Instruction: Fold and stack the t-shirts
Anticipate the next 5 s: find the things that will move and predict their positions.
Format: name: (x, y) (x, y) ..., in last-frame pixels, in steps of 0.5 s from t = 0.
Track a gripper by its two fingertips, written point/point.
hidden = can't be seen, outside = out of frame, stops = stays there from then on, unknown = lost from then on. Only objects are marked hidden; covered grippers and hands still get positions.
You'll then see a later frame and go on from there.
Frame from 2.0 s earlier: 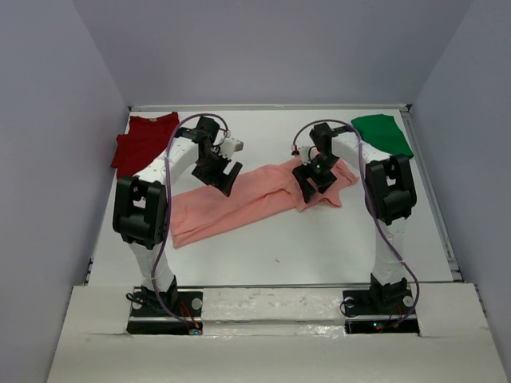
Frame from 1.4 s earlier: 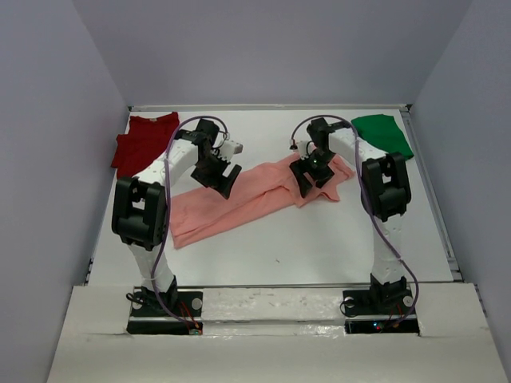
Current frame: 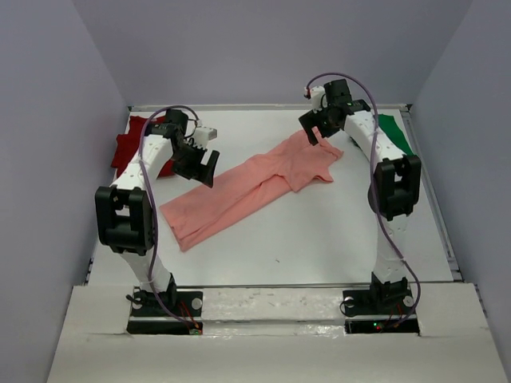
pink t-shirt: (249, 188) (249, 188) (248, 186) (243, 178) (242, 177) (242, 177) (242, 177) (258, 176) (277, 193) (295, 205) (299, 205)
robot's left gripper: (192, 179)/(212, 186) (192, 177)/(212, 185) (191, 176)/(211, 184) (189, 171)/(209, 178) (189, 180)/(209, 187) (194, 200)/(212, 207) (201, 208)/(219, 216) (222, 214)/(237, 229) (267, 244)/(274, 262) (302, 261)/(306, 278) (289, 224)/(295, 243)
robot's right gripper: (310, 142)/(329, 129) (314, 160)/(333, 149) (308, 165)/(326, 155) (299, 147)/(317, 137) (297, 140)/(315, 130) (331, 96)/(358, 79) (351, 122)/(380, 104) (360, 131)/(389, 114) (363, 133)/(393, 117) (361, 135)/(390, 119) (356, 140)/(383, 125)

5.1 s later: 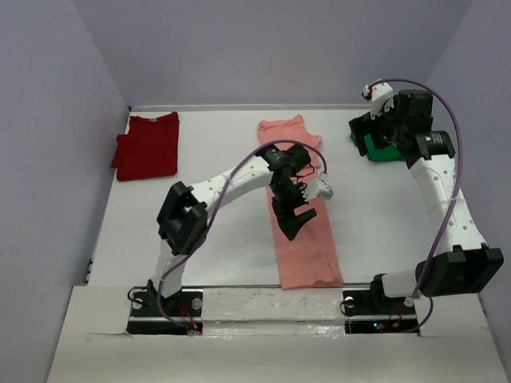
pink t-shirt: (299, 205) (299, 205) (299, 205) (299, 205) (297, 203) (295, 199) (292, 193) (288, 181) (285, 175) stops
robot's left gripper: (287, 221)/(293, 240) (228, 166)/(246, 178) (220, 171)/(239, 181) (222, 169)/(240, 180) (222, 169)/(241, 179) (221, 168)/(240, 179) (213, 168)/(233, 180) (207, 173)/(227, 185) (207, 165)/(228, 177) (234, 173)/(250, 184) (262, 181)/(274, 195)
robot's right gripper: (355, 140)/(382, 125) (320, 161)/(338, 152) (293, 161)/(307, 148) (283, 157)/(295, 142) (282, 161)/(294, 147) (279, 161)/(292, 146) (273, 146)/(287, 131) (271, 127)/(288, 113) (291, 107)/(312, 90) (317, 177)/(336, 159) (325, 212)/(342, 195)

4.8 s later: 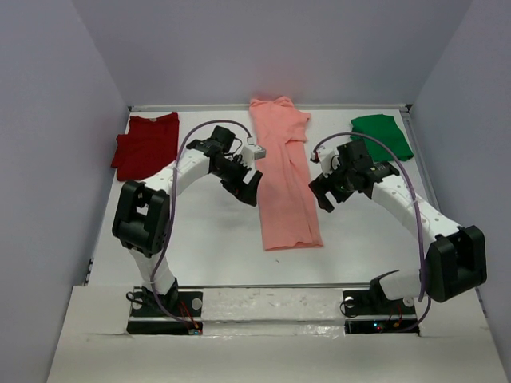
robot's left gripper: (243, 192)/(257, 204) (282, 186)/(292, 201) (279, 192)/(290, 207) (280, 187)/(292, 201) (275, 182)/(289, 195) (270, 182)/(283, 196) (248, 202)/(261, 215) (241, 215)/(255, 228) (253, 225)/(263, 238) (250, 232)/(261, 243) (249, 239)/(259, 251)
robot's right gripper: (320, 206)/(336, 189) (336, 211)/(355, 196) (338, 204)/(358, 188) (339, 203)/(358, 188) (339, 203)/(358, 187) (332, 200)/(350, 185) (318, 219)/(330, 208) (313, 235)/(323, 231) (308, 233)/(318, 232) (303, 233)/(313, 233) (303, 232)/(312, 232)

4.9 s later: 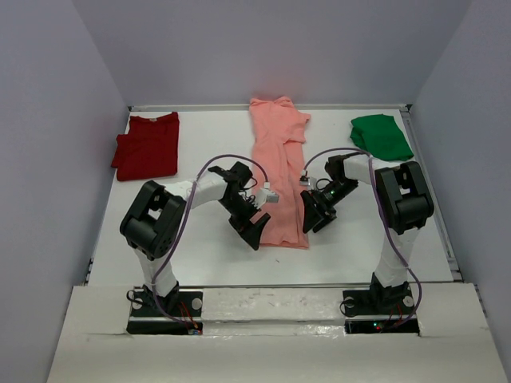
robot's left gripper: (248, 237)/(258, 249) (255, 247)/(262, 256) (256, 255)/(256, 255) (252, 244)/(258, 253) (251, 244)/(256, 251) (250, 243)/(255, 249) (249, 238)/(253, 242) stops
robot's right gripper: (303, 232)/(313, 232) (303, 232)/(312, 232) (304, 233)/(312, 233) (305, 231)/(312, 230) (305, 232)/(313, 231) (305, 232)/(312, 232) (306, 233)/(312, 233) (306, 233)/(312, 234) (306, 234)/(313, 235) (303, 237)/(310, 239) (305, 241)/(306, 242)

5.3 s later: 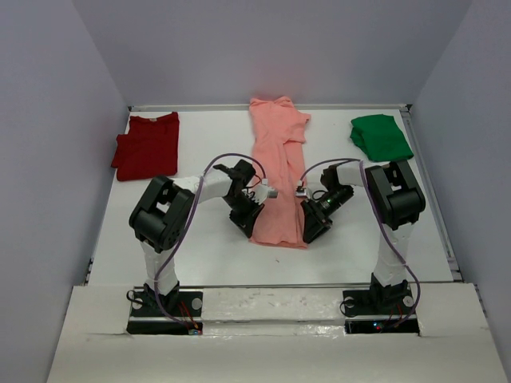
pink t-shirt: (279, 173) (279, 172) (276, 172) (276, 172) (277, 165) (278, 155) (278, 151) (279, 151) (278, 150) stops
robot's left gripper: (251, 236)/(251, 236) (248, 232)/(248, 232) (247, 230)/(247, 230) (247, 229)/(247, 229) (252, 194)/(252, 194) (248, 192)/(248, 192) (249, 179)/(249, 179) (253, 173)/(253, 173) (252, 168)/(252, 168) (252, 164)/(252, 164) (252, 156)/(252, 156)
robot's right gripper: (303, 241)/(307, 242) (301, 243)/(305, 244) (295, 239)/(297, 239) (297, 243)/(297, 243) (296, 223)/(296, 223) (303, 191)/(303, 191) (305, 180)/(305, 180) (303, 180)/(303, 180) (303, 175)/(303, 175) (299, 167)/(299, 167) (301, 168)/(301, 168)

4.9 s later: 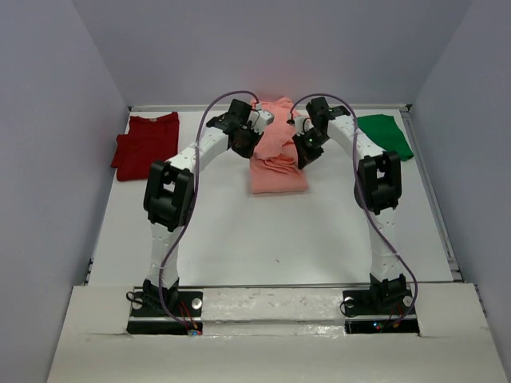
robot's left gripper: (252, 156)/(252, 156) (253, 152)/(253, 152) (253, 149)/(253, 149) (240, 145)/(250, 152) (228, 133)/(247, 147) (171, 122)/(197, 129) (139, 136)/(167, 139) (143, 136)/(170, 139) (145, 136)/(172, 139) (145, 137)/(173, 141) (148, 139)/(175, 143)
robot's right gripper: (300, 168)/(300, 168) (302, 163)/(302, 163) (300, 160)/(300, 160) (293, 164)/(310, 156) (293, 158)/(311, 149) (298, 171)/(309, 150) (297, 172)/(301, 147) (283, 160)/(286, 135) (275, 164)/(277, 138) (276, 174)/(277, 149) (272, 169)/(274, 145)

